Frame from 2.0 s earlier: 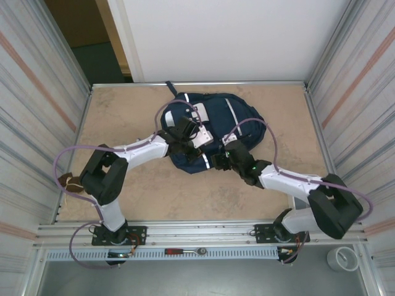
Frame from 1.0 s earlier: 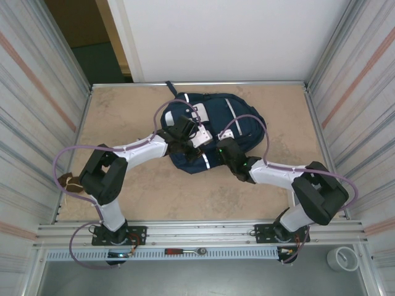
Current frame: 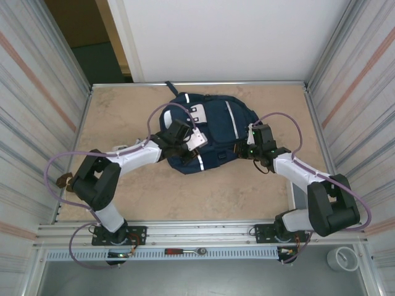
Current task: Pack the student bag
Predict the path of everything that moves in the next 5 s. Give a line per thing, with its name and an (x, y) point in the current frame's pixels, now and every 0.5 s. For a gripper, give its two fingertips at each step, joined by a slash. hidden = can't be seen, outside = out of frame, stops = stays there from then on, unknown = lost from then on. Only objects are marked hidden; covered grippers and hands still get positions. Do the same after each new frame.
navy backpack: (207, 129) (205, 130) (205, 131) (201, 131) (200, 131) (199, 131) (197, 132) (195, 133) (196, 132) stops
robot's left gripper: (196, 152)/(196, 153) (201, 146)/(207, 159) (209, 150)/(209, 151) (198, 148)/(198, 150) (200, 141)/(206, 156) (215, 144)/(216, 148) (208, 146)/(208, 149) (206, 148)/(207, 150) (206, 148)/(207, 151) (207, 148)/(208, 150) (202, 138)/(205, 147)
robot's right gripper: (238, 148)/(239, 149) (229, 150)/(231, 150) (229, 150)/(230, 150) (238, 149)/(239, 150) (233, 149)/(234, 149) (232, 150)/(233, 150) (233, 149)/(234, 149) (233, 148)/(238, 148) (234, 149)/(235, 149) (240, 146)/(240, 146) (238, 147)/(238, 147)

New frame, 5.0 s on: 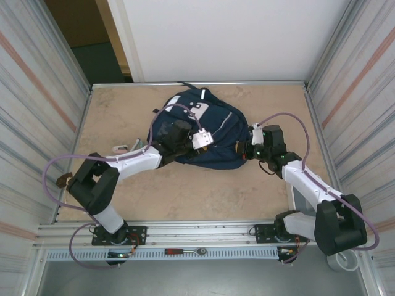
navy backpack: (198, 130) (199, 130) (199, 131) (198, 132) (198, 132) (198, 133) (199, 134) (199, 135) (197, 137) (192, 138) (192, 137)
robot's left gripper: (201, 138)/(205, 147) (212, 141)/(217, 158) (214, 149)/(215, 151) (198, 142)/(200, 148) (200, 139)/(207, 157) (207, 148)/(207, 149) (187, 139)/(193, 151) (205, 140)/(210, 152) (195, 148)/(195, 149) (189, 143)/(194, 153) (192, 150)/(195, 158)
robot's right gripper: (238, 147)/(238, 147) (228, 150)/(228, 150) (234, 151)/(234, 151) (236, 146)/(236, 146) (223, 148)/(223, 148) (228, 149)/(228, 149) (230, 145)/(230, 145) (220, 147)/(220, 147) (235, 142)/(235, 142) (228, 143)/(230, 143) (220, 149)/(225, 146)

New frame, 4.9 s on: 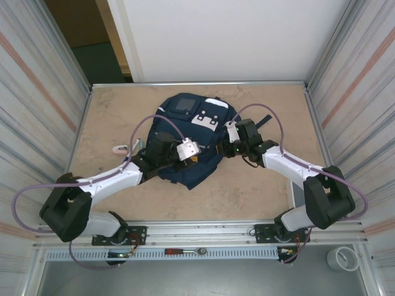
navy backpack: (192, 138) (191, 137) (191, 136) (191, 136) (191, 136) (192, 136) (192, 136) (195, 136) (200, 135) stops
robot's left gripper: (191, 149)/(196, 158) (193, 154)/(193, 155) (192, 153)/(192, 154) (192, 152)/(192, 152) (192, 151)/(193, 152) (192, 151)/(192, 152) (191, 151)/(192, 152) (192, 153)/(193, 155) (184, 145)/(193, 159) (161, 143)/(179, 146) (168, 147)/(184, 147)
robot's right gripper: (220, 147)/(225, 146) (216, 147)/(222, 144) (217, 149)/(222, 146) (222, 144)/(222, 144) (223, 141)/(223, 141) (232, 133)/(239, 134) (230, 132)/(235, 134) (237, 140)/(237, 140) (237, 142)/(237, 142) (236, 142)/(236, 142) (233, 144)/(233, 144)

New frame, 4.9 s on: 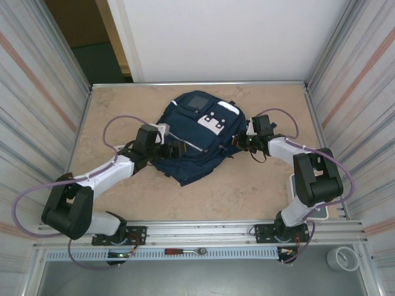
navy backpack: (198, 135) (203, 135) (207, 136) stops
robot's left gripper: (168, 148)/(184, 148) (173, 139)/(189, 139) (163, 130)/(183, 130) (182, 146)/(203, 154) (186, 142)/(206, 150) (176, 147)/(196, 152) (176, 152)/(188, 154) (182, 154)/(186, 155) (184, 155)/(184, 156) (187, 157)/(188, 157) (187, 157)/(187, 157)
robot's right gripper: (234, 143)/(234, 143) (226, 160)/(229, 160) (225, 162)/(235, 161) (231, 144)/(243, 146) (232, 146)/(243, 148) (232, 148)/(243, 151) (232, 148)/(243, 151) (232, 149)/(243, 151) (236, 150)/(248, 152) (229, 163)/(242, 168) (238, 161)/(238, 161)

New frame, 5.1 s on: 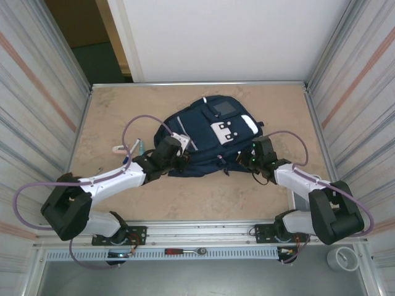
robot's left gripper: (186, 157)/(186, 157) (189, 156)/(189, 157) (213, 159)/(213, 159) (213, 159)/(213, 159) (197, 156)/(197, 156) (204, 158)/(204, 158) (217, 162)/(217, 163) (217, 163)/(218, 163) (202, 164)/(202, 165) (185, 159)/(185, 160) (173, 145)/(176, 146)
robot's right gripper: (241, 159)/(241, 159) (247, 148)/(247, 148) (245, 127)/(251, 130) (233, 156)/(241, 160) (244, 154)/(244, 154) (242, 138)/(244, 139) (246, 148)/(256, 154) (239, 154)/(240, 155) (242, 153)/(242, 153) (244, 154)/(244, 154) (227, 162)/(227, 162)

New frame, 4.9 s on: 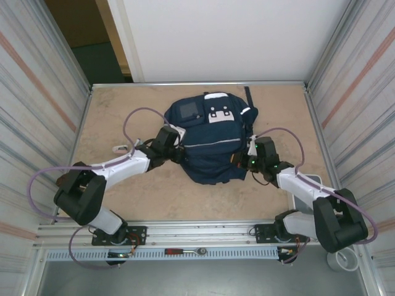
navy backpack: (210, 135) (210, 138) (209, 140) (208, 141) (207, 141) (206, 141) (206, 142) (205, 140) (203, 139) stops
teal highlighter: (141, 149) hidden hidden hidden hidden (143, 149) (167, 142) (190, 139) (198, 138) stops
robot's left gripper: (179, 149)/(179, 149) (139, 134)/(157, 134) (138, 142)/(156, 141) (135, 151)/(154, 150) (134, 156)/(151, 153) (141, 151)/(147, 149) (166, 141)/(169, 140) (190, 139)/(193, 138) (184, 134)/(194, 131) (129, 146)/(142, 140) (130, 143)/(143, 138)
robot's right gripper: (233, 159)/(233, 159) (217, 166)/(229, 162) (202, 160)/(216, 144) (198, 147)/(201, 143) (196, 135)/(196, 134) (196, 139)/(196, 138) (200, 129)/(200, 129) (194, 118)/(195, 118) (196, 117)/(197, 117) (196, 120)/(197, 120) (198, 121)/(198, 121)

